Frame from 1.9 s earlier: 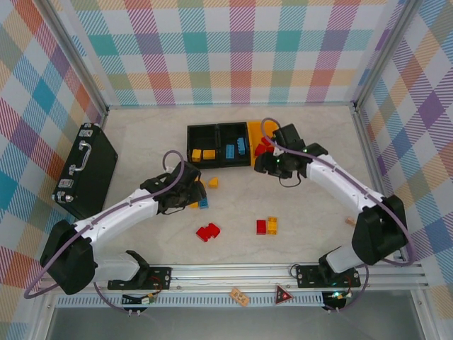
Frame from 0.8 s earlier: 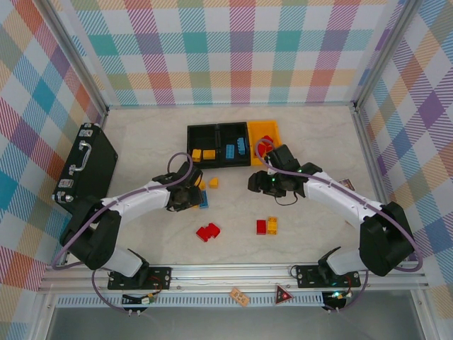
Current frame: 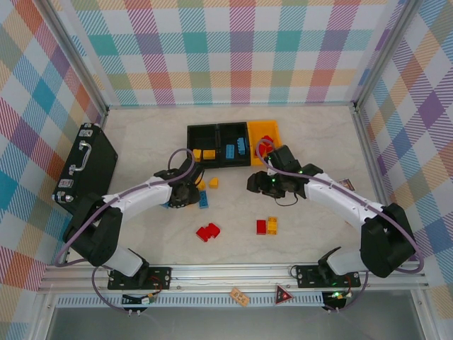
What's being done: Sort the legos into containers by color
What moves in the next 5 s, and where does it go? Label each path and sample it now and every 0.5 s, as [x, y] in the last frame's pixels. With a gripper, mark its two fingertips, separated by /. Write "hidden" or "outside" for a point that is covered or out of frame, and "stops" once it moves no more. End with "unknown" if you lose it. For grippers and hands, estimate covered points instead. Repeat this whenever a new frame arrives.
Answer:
yellow lego brick: [190, 202] hidden [207, 144] stops
robot's left gripper: [185, 199]/[191, 198] [196, 167]/[202, 165] [200, 145]/[206, 143] [200, 142]/[208, 140] [197, 146]/[207, 143] [198, 164]/[209, 161] [191, 183]/[206, 177] [194, 182]/[204, 177] [193, 184]/[204, 180] [195, 186]/[202, 184] [197, 153]/[204, 151]
robot's right gripper: [249, 187]/[261, 190] [243, 185]/[254, 188] [240, 180]/[251, 183] [240, 180]/[251, 184] [240, 181]/[251, 184] [243, 185]/[254, 189] [244, 188]/[256, 192] stops

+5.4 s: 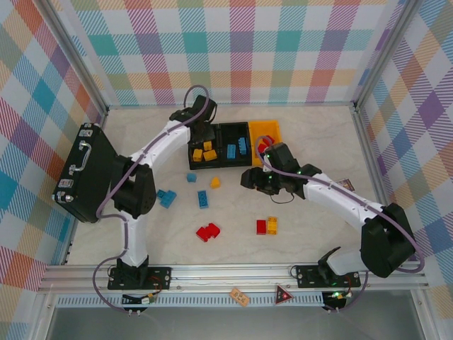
small yellow lego piece: [215, 183] [215, 183] [215, 183] [215, 183] [215, 183] [215, 183] hidden hidden hidden hidden [210, 134]
robot's left gripper: [197, 137]/[204, 136] [197, 139]/[204, 138] [193, 139]/[204, 138] [197, 144]/[209, 142] [203, 170]/[215, 168] [207, 183]/[222, 180] [211, 184]/[218, 182] [212, 167]/[219, 166] [202, 139]/[209, 137] [202, 132]/[209, 131] [200, 131]/[211, 128]
robot's right gripper: [242, 183]/[253, 186] [241, 186]/[252, 189] [241, 186]/[252, 189] [241, 186]/[252, 189] [246, 186]/[258, 188] [247, 193]/[260, 195] [247, 193]/[260, 194] [246, 192]/[259, 193] [245, 190]/[258, 191] stops

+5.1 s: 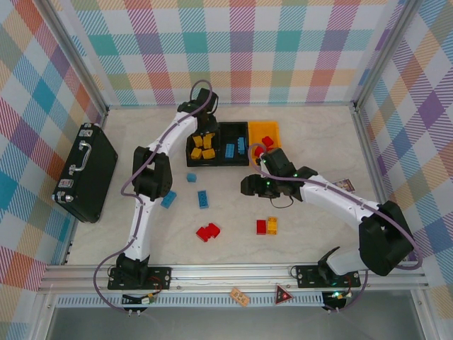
long yellow lego brick: [273, 225] [273, 225] [273, 225] [273, 225] [273, 225] [270, 221] [256, 200] [242, 180] [224, 160] [210, 152] [206, 150]
robot's left gripper: [200, 131]/[211, 128] [199, 137]/[211, 135] [204, 155]/[217, 153] [214, 190]/[226, 189] [213, 202]/[225, 202] [214, 203]/[226, 202] [216, 204]/[228, 203] [201, 209]/[213, 207] [180, 219]/[193, 214] [177, 221]/[190, 215] [177, 221]/[190, 216]
robot's right gripper: [243, 189]/[255, 191] [243, 189]/[256, 190] [252, 192]/[266, 194] [267, 211]/[282, 213] [268, 221]/[283, 224] [269, 223]/[282, 224] [276, 224]/[282, 225] [249, 183]/[255, 184] [219, 155]/[225, 155] [206, 146]/[211, 147] [201, 143]/[212, 143]

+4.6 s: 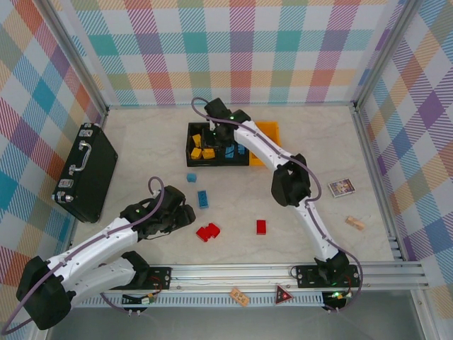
red rectangular lego brick: [261, 227] [261, 227] [261, 227] [261, 227] [261, 227] [261, 227] [260, 219] [260, 181] [261, 143] [259, 137] [255, 138]
robot's left gripper: [177, 221]/[190, 216] [177, 221]/[190, 216] [173, 219]/[187, 213] [178, 215]/[192, 209] [200, 218]/[213, 215] [207, 221]/[221, 220] [208, 219]/[221, 218] [214, 205]/[228, 202] stops
robot's right gripper: [205, 146]/[210, 146] [201, 142]/[212, 142] [207, 147]/[218, 147] [226, 169]/[238, 168] [252, 206]/[268, 206] [255, 226]/[268, 226] [256, 217]/[263, 217] [256, 168]/[262, 169] [258, 141]/[265, 142] [256, 133]/[263, 134] [255, 135]/[265, 138]

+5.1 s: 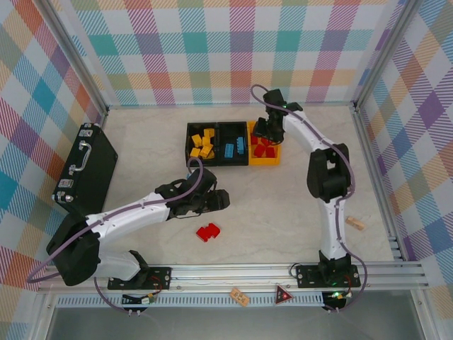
red lego piece: [213, 229] [213, 229] [213, 229] hidden hidden hidden hidden hidden hidden [267, 139] [267, 139]
robot's left gripper: [212, 203]/[226, 201] [202, 212]/[218, 211] [202, 222]/[218, 227] [206, 225]/[218, 230] [219, 211]/[228, 215] [240, 185]/[249, 187] [253, 155]/[262, 156] [257, 141]/[266, 142] [258, 133]/[273, 136] [248, 140]/[265, 143] [221, 172]/[238, 174]
robot's right gripper: [257, 136]/[267, 139] [262, 154]/[274, 158] [260, 206]/[270, 209] [260, 215]/[270, 219] [262, 212]/[272, 216] [276, 194]/[287, 200] [285, 180]/[297, 187] [286, 175]/[297, 182] [286, 174]/[298, 181] [286, 174]/[298, 181] [266, 187]/[277, 189]

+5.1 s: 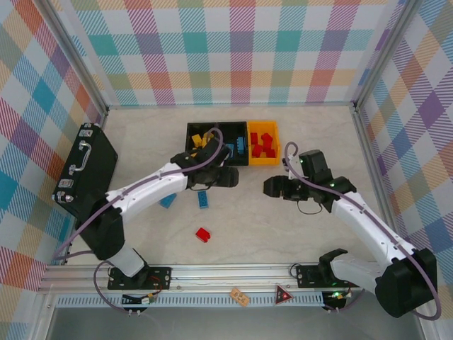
red lego piece: [203, 234] [203, 234] [203, 236] [204, 238] [204, 239] [215, 213] [227, 186] [242, 171] [257, 155] [267, 146] [268, 149]
robot's left gripper: [217, 177]/[234, 178] [197, 215]/[215, 212] [192, 231]/[211, 226] [197, 237]/[209, 233] [201, 233]/[207, 231] [209, 214]/[215, 213] [225, 175]/[231, 174] [252, 141]/[258, 140] [261, 131]/[267, 131] [259, 124]/[272, 125] [251, 132]/[266, 134]
robot's right gripper: [264, 188]/[275, 190] [257, 203]/[268, 204] [252, 209]/[263, 208] [252, 209]/[263, 208] [253, 209]/[264, 209] [255, 206]/[267, 206] [265, 198]/[277, 200] [278, 190]/[289, 195] [280, 186]/[291, 192] stops

